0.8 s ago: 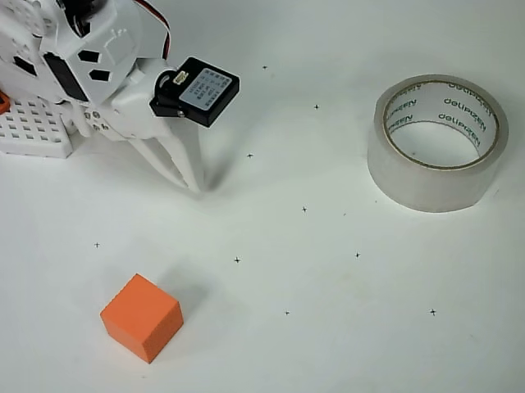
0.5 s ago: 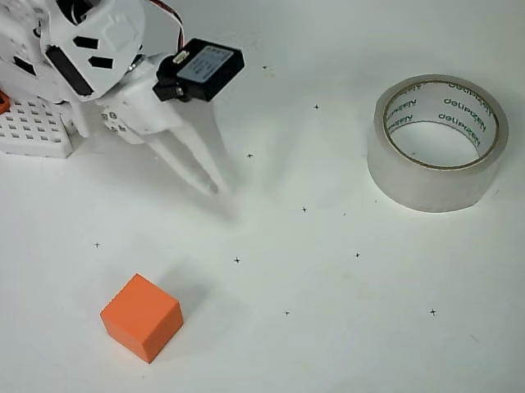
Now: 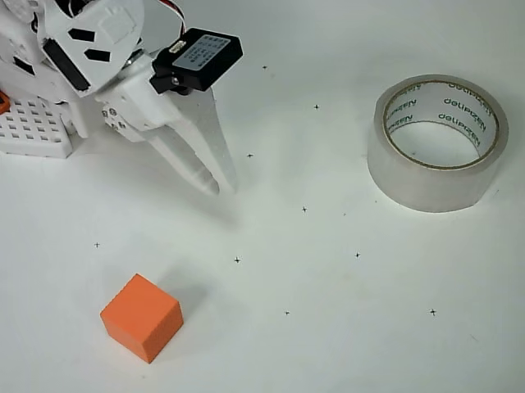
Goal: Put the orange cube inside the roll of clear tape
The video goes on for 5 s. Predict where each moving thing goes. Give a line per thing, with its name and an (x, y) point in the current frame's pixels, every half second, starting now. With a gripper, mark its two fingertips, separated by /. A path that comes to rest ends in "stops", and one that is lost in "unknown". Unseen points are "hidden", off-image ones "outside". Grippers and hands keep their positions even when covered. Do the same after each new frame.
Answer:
orange cube: (142, 318) (142, 318) (142, 318) (142, 318) (142, 318) (142, 318) (142, 318) (142, 318) (143, 319) (156, 323) (216, 254)
white robot gripper: (216, 195)/(234, 193) (176, 201)/(208, 206) (150, 212)/(196, 227) (123, 224)/(184, 248) (97, 235)/(171, 269) (103, 267)/(182, 302) (104, 283)/(185, 320) (110, 292)/(185, 328) (117, 300)/(185, 334) (129, 307)/(189, 332) (184, 240)/(250, 259)

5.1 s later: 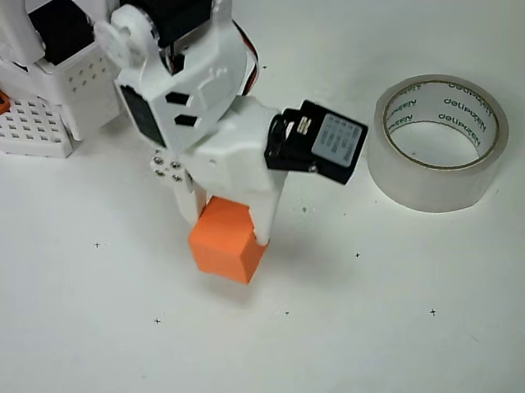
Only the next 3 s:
orange cube: (228, 240) (317, 161) (373, 101) (409, 90) (426, 92) (434, 123) (436, 147)
white robot gripper: (195, 227)/(262, 245) (278, 156)/(350, 160) (337, 106)/(407, 95) (375, 97)/(441, 83) (394, 102)/(458, 85) (387, 112)/(463, 91) (374, 120)/(463, 97)

